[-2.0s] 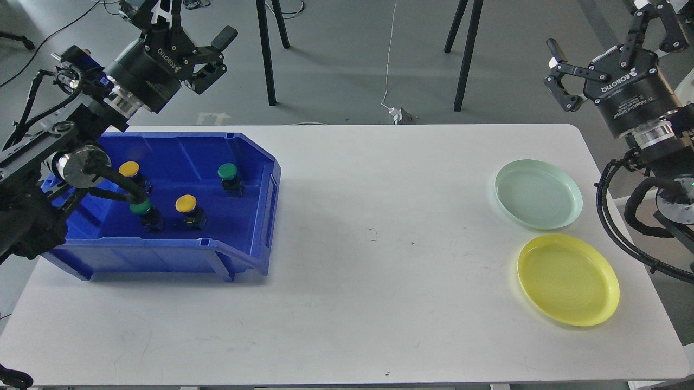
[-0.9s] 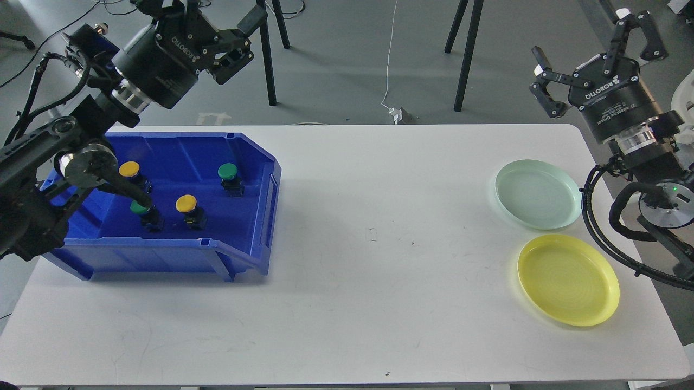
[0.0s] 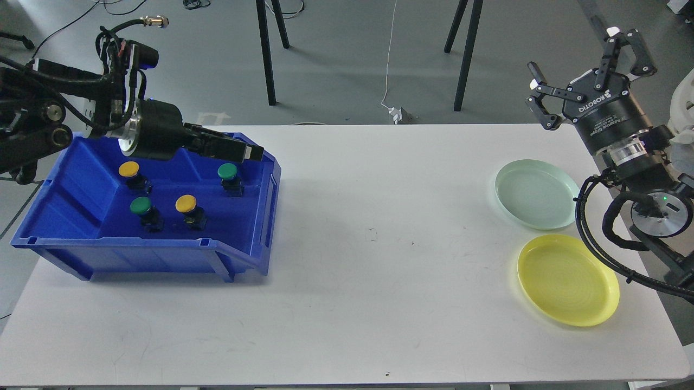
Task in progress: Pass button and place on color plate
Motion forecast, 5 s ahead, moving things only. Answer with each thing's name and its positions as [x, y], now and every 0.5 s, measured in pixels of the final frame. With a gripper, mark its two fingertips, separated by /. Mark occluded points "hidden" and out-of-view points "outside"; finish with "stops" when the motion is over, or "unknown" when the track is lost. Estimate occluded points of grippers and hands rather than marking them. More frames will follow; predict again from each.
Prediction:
yellow push button: [191, 211] [191, 211] [191, 211] [191, 211] [191, 211] [191, 211] [191, 211] [191, 211] [191, 211] [201, 203] [221, 146]
robot's left gripper: [256, 153]/[225, 146] [223, 180]/[190, 171] [212, 186]/[179, 177] [203, 194]/[168, 187] [200, 201]/[165, 194] [197, 205]/[162, 198] [197, 205]/[165, 199] [197, 207]/[173, 202] [192, 206]/[182, 204] [198, 202]/[192, 200] [207, 149]/[201, 149]
robot's right gripper: [594, 19]/[535, 61] [585, 24]/[527, 65] [583, 27]/[525, 67] [582, 28]/[524, 68] [582, 30]/[525, 70] [583, 31]/[525, 71] [583, 31]/[526, 71] [584, 31]/[526, 71] [584, 32]/[527, 72] [584, 33]/[526, 73] [582, 29]/[524, 66]

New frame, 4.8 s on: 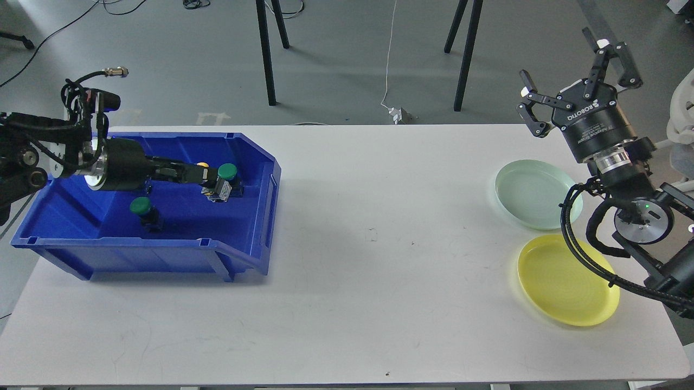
yellow push button: [211, 182] [236, 88] [354, 77] [363, 76] [365, 78] [371, 82] [374, 85] [375, 87] [373, 90] [372, 90] [388, 81]
robot's left gripper: [207, 177]/[201, 177] [221, 79]/[218, 83] [340, 64]/[339, 72] [353, 65]/[352, 74] [353, 74]/[352, 83] [354, 73]/[353, 82] [359, 77]/[358, 86] [358, 78]/[358, 87] [358, 81]/[357, 89] [355, 76]/[352, 105] [349, 71]/[348, 105]
robot's right gripper: [585, 31]/[527, 69] [544, 9]/[490, 54] [433, 28]/[404, 77] [406, 42]/[381, 89] [403, 47]/[381, 91] [409, 61]/[388, 103] [399, 65]/[380, 105] [382, 66]/[369, 97] [375, 76]/[371, 85] [376, 74]/[373, 81] [382, 72]/[379, 78]

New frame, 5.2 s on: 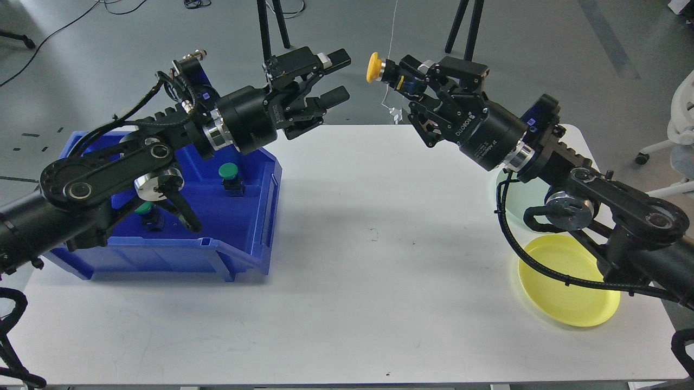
yellow push button: [397, 76] [512, 150] [588, 222] [589, 264] [577, 271] [566, 263] [565, 257] stops
robot's left gripper: [343, 63]/[343, 99] [355, 70]/[356, 106] [357, 78]/[358, 113] [356, 84]/[356, 119] [358, 86]/[358, 120] [357, 86]/[357, 121] [352, 83]/[353, 121] [292, 68]/[294, 107] [196, 128]/[175, 140] [135, 173]/[100, 175] [150, 188]/[115, 189]
robot's right gripper: [409, 64]/[405, 70] [542, 96]/[538, 102] [594, 217]/[593, 222] [585, 261]/[585, 265] [581, 259]/[578, 278] [583, 255]/[579, 280] [575, 225]/[566, 254] [547, 67]/[513, 105] [529, 48]/[493, 87] stops

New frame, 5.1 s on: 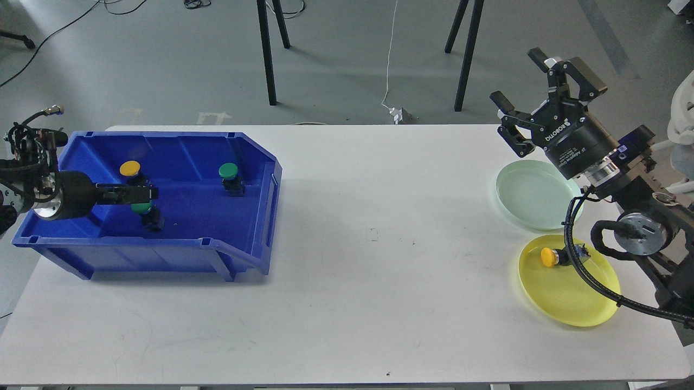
green push button: [146, 213] [146, 213] [146, 213] [146, 213] [148, 213] [149, 212] [152, 199] [164, 160] [255, 63] [376, 71] [383, 79]
robot's left gripper: [151, 192]/[116, 193] [155, 199]/[120, 201] [159, 207]/[127, 209] [158, 208]/[133, 210] [155, 208]/[139, 209] [153, 206]/[142, 207] [151, 200]/[141, 201] [157, 160]/[148, 162] [235, 35]/[233, 44] [368, 60]/[367, 71] [376, 72]/[375, 82]
robot's right gripper: [531, 52]/[496, 91] [531, 54]/[495, 94] [531, 55]/[496, 94] [531, 57]/[495, 96] [531, 58]/[495, 97] [531, 59]/[495, 98] [530, 59]/[495, 99] [528, 60]/[493, 99] [534, 51]/[498, 91] [535, 30]/[496, 73] [469, 51]/[440, 93]

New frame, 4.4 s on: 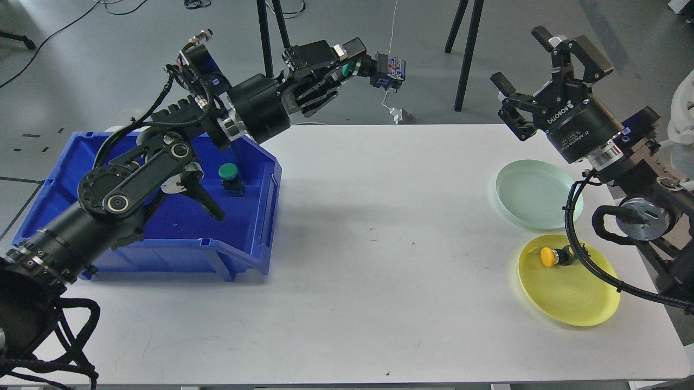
green push button: [375, 70] [382, 78] [388, 85] [387, 85] [386, 84] [392, 81] [448, 112] [518, 153] [566, 183] [554, 180] [553, 184]
robot's left gripper: [359, 56]/[359, 66] [376, 72]/[375, 82] [375, 72]/[375, 83] [374, 72]/[374, 83] [373, 70]/[372, 91] [369, 66]/[369, 95] [363, 60]/[365, 91] stops
robot's right gripper: [535, 30]/[497, 73] [482, 49]/[451, 92] [415, 62]/[392, 101] [399, 72]/[391, 86] [396, 76]/[393, 80] [400, 73]/[397, 78] [513, 63]/[511, 67] [615, 157]/[614, 160] [577, 180]/[577, 183] [563, 173]/[561, 185] [566, 174]/[563, 190]

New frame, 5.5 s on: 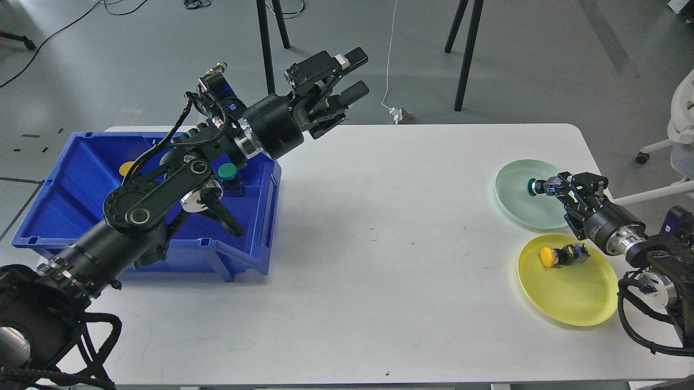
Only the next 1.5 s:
green push button: [548, 186] [517, 185] [514, 189] [512, 192]
robot's left gripper: [362, 62]/[365, 94] [363, 63]/[365, 94] [363, 63]/[365, 95] [268, 7]/[287, 47]
robot's right gripper: [563, 174]/[559, 192] [563, 174]/[559, 192] [553, 158]/[545, 181] [547, 36]/[507, 74]

